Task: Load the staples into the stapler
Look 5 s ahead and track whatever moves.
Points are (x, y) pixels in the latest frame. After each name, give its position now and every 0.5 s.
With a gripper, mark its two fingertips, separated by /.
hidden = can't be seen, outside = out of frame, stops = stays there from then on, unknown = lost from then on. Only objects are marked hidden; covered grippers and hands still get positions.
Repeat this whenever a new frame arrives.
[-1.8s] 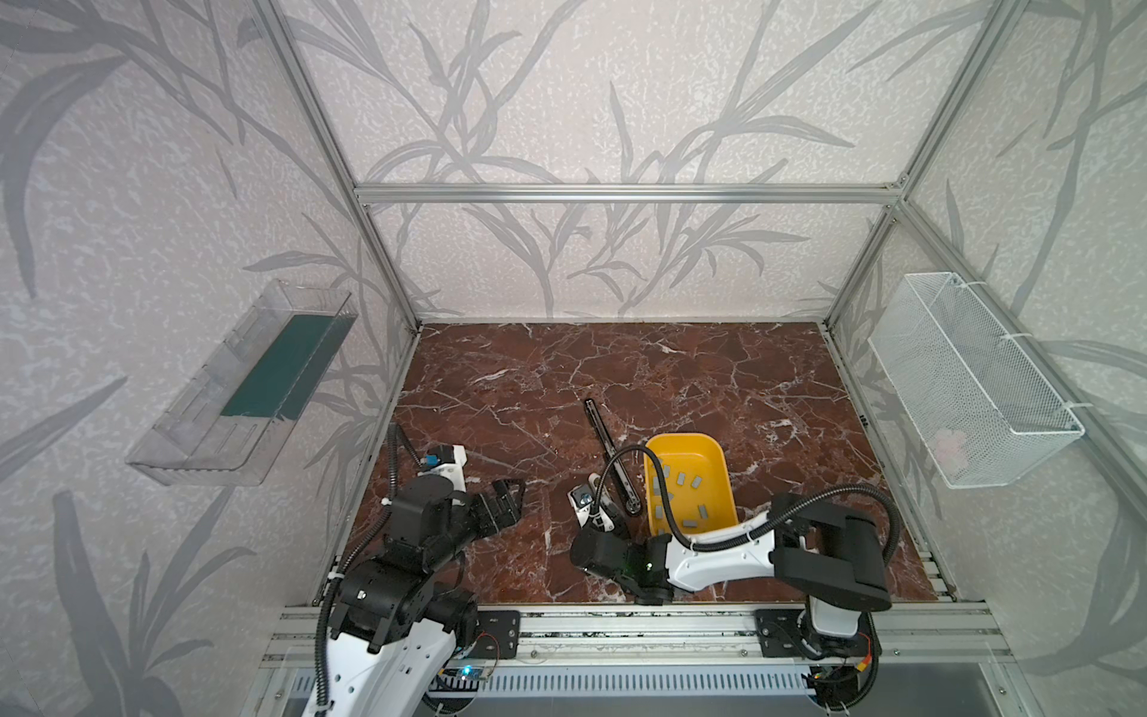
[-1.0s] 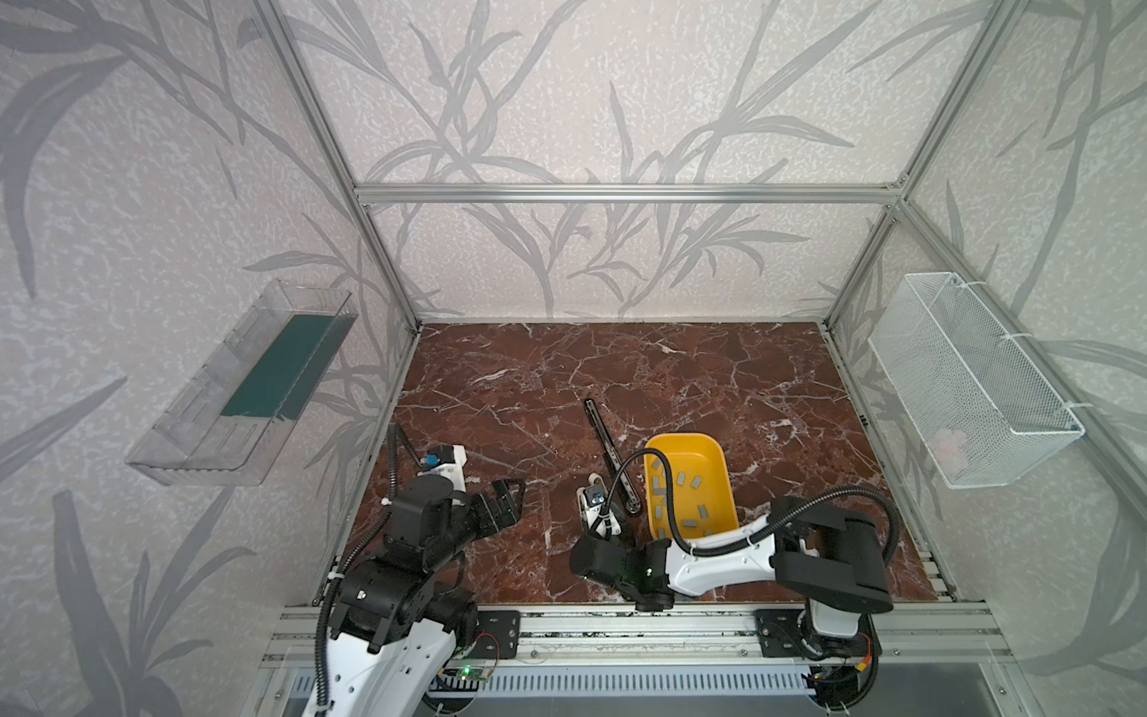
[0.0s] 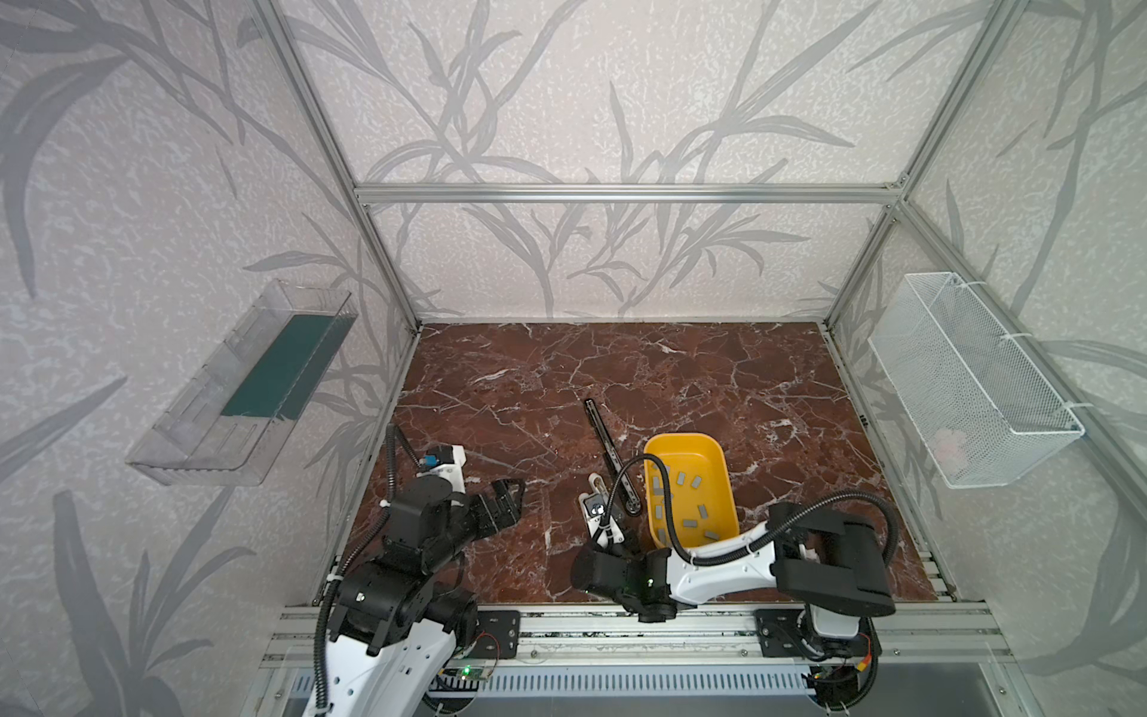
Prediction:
robot's left gripper: (481, 497)/(523, 482) (481, 497)/(523, 482) (481, 497)/(523, 482) (481, 497)/(523, 482) (481, 497)/(523, 482) (481, 497)/(523, 482) (479, 473)/(524, 457) (483, 474)/(525, 459) (459, 478)/(504, 463) stops
robot's right gripper: (590, 530)/(596, 526) (587, 531)/(605, 521) (589, 551)/(614, 535) (581, 548)/(602, 535) (574, 539)/(587, 531) (567, 534)/(582, 526) (583, 522)/(609, 507) (680, 447)/(707, 441) (693, 459)/(714, 455) (684, 464)/(697, 463) (692, 473)/(701, 473)

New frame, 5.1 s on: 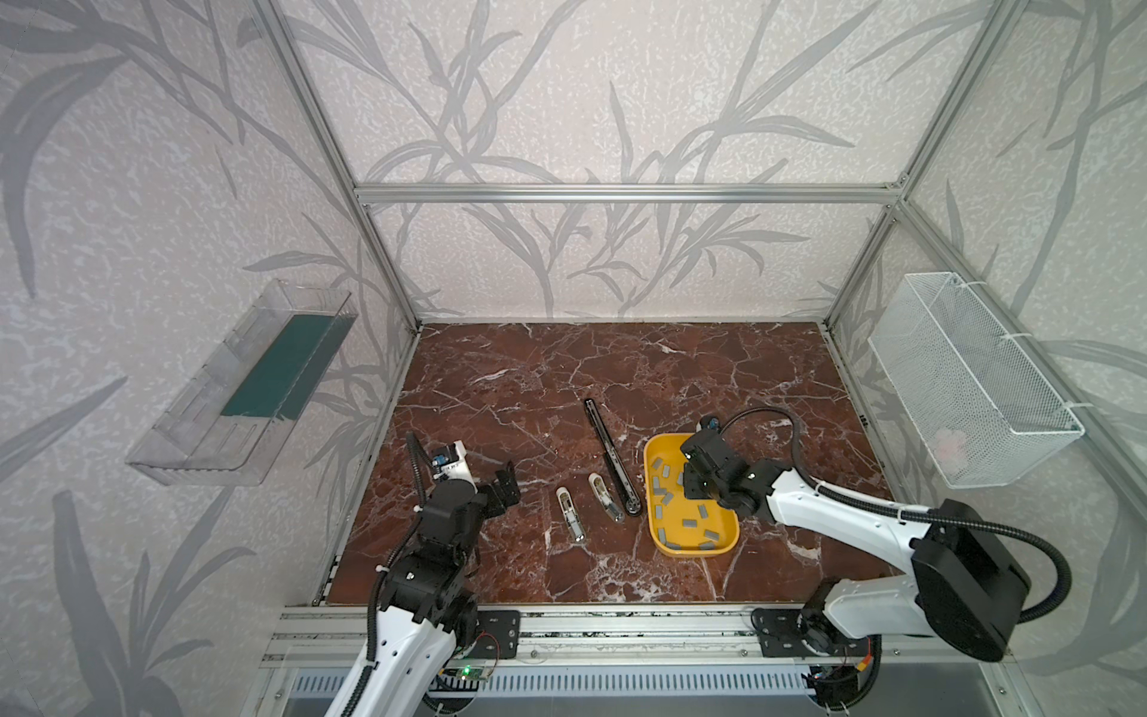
robot's left gripper: (466, 476)/(511, 463) (468, 476)/(512, 463) (468, 476)/(512, 463) (468, 476)/(513, 463) (469, 476)/(513, 463) (469, 476)/(513, 463) (471, 474)/(515, 462) (471, 444)/(515, 433) (475, 467)/(517, 459) stops
robot's right gripper: (691, 474)/(702, 474) (690, 480)/(705, 481) (691, 486)/(706, 487) (683, 480)/(697, 482) (684, 478)/(693, 479) (683, 476)/(688, 476) (688, 475)/(692, 475) (684, 469)/(689, 469) (688, 464)/(693, 462) (668, 464)/(673, 462) (623, 481)/(627, 479)

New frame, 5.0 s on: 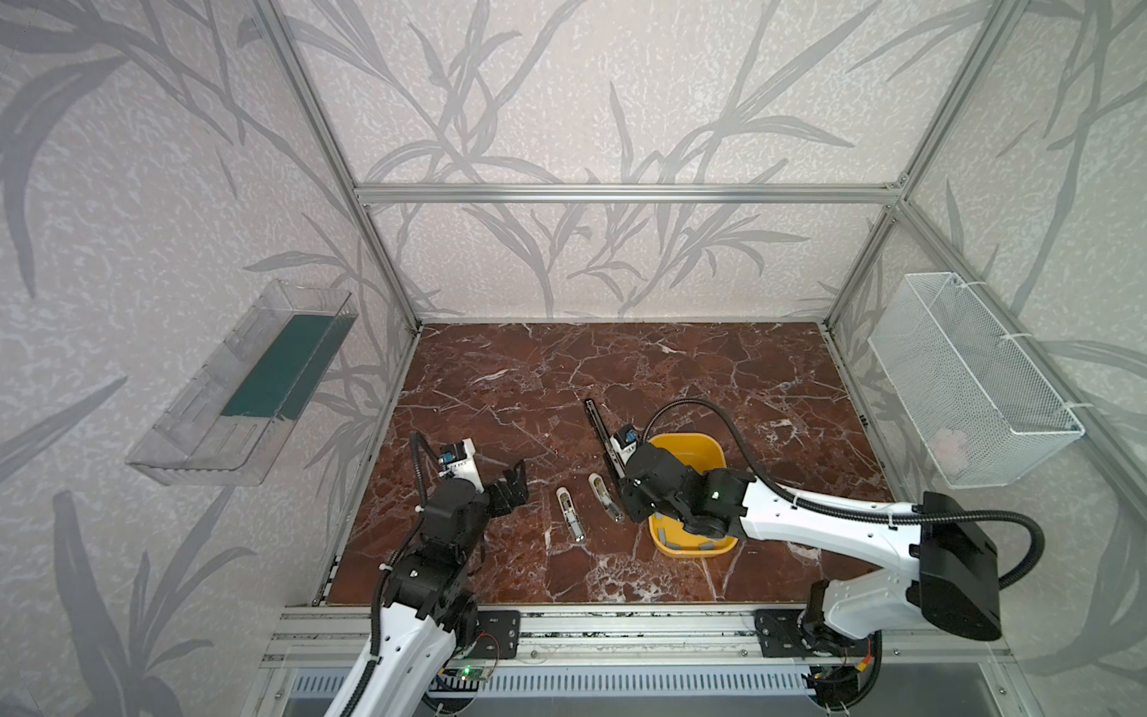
robot's right gripper: (622, 482)/(626, 479) (619, 481)/(624, 478) (620, 484)/(624, 481) (616, 498)/(621, 496) (643, 508)/(648, 506) (661, 510)/(665, 508) (628, 484)/(632, 482) (611, 494)/(615, 491) (608, 492)/(612, 489) stops

